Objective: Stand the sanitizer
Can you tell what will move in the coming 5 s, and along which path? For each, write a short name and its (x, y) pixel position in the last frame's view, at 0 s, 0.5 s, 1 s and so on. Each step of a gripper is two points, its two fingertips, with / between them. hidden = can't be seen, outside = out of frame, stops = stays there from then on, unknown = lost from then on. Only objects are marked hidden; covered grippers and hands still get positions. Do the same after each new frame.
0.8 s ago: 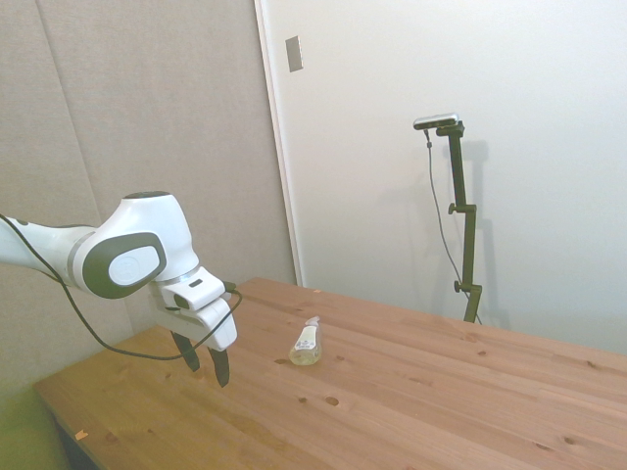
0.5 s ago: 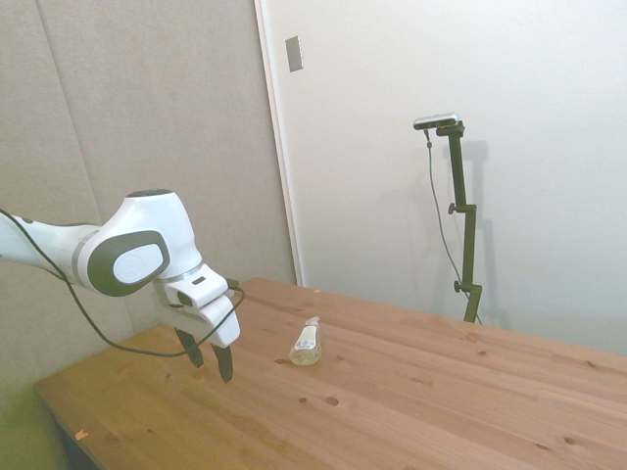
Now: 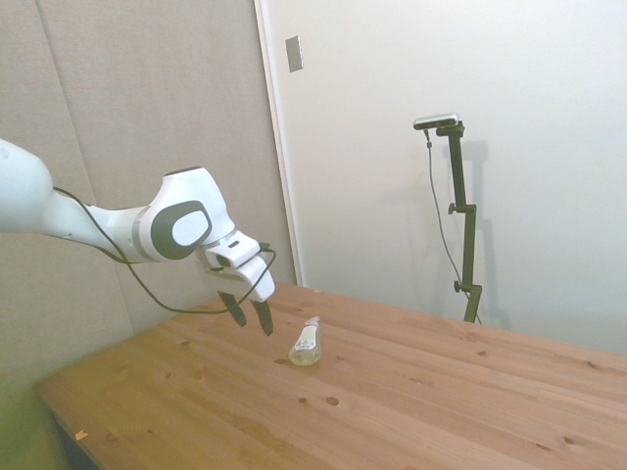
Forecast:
clear sanitizer pump bottle: (307, 345) (307, 345) (307, 345) (307, 345) (307, 345) (307, 345) (308, 345) (309, 345) (323, 311) (321, 297) (297, 309)
gripper: (269, 330)/(246, 322) (307, 305)/(285, 300) (318, 309)/(295, 304) (326, 316)/(302, 311) (328, 329)/(304, 323) (332, 331)/(308, 324) (331, 331)/(314, 325) (330, 328)/(324, 326) (336, 282)/(331, 281) (322, 268)/(318, 267) (297, 280)/(293, 278)

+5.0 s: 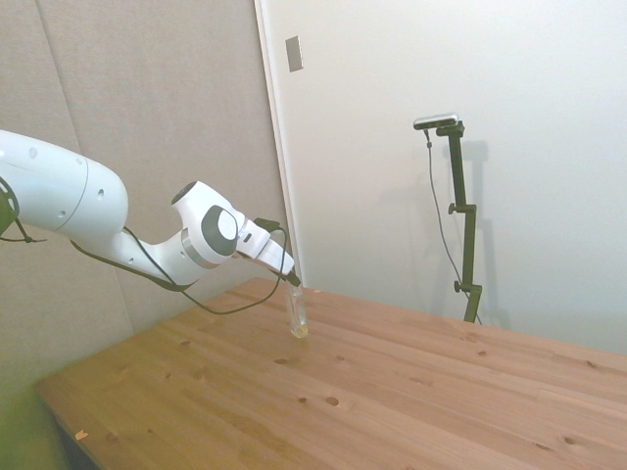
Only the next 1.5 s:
gripper: (297, 280)/(293, 278) (294, 288)/(290, 287) (294, 291)/(288, 288) (295, 294)/(282, 288)

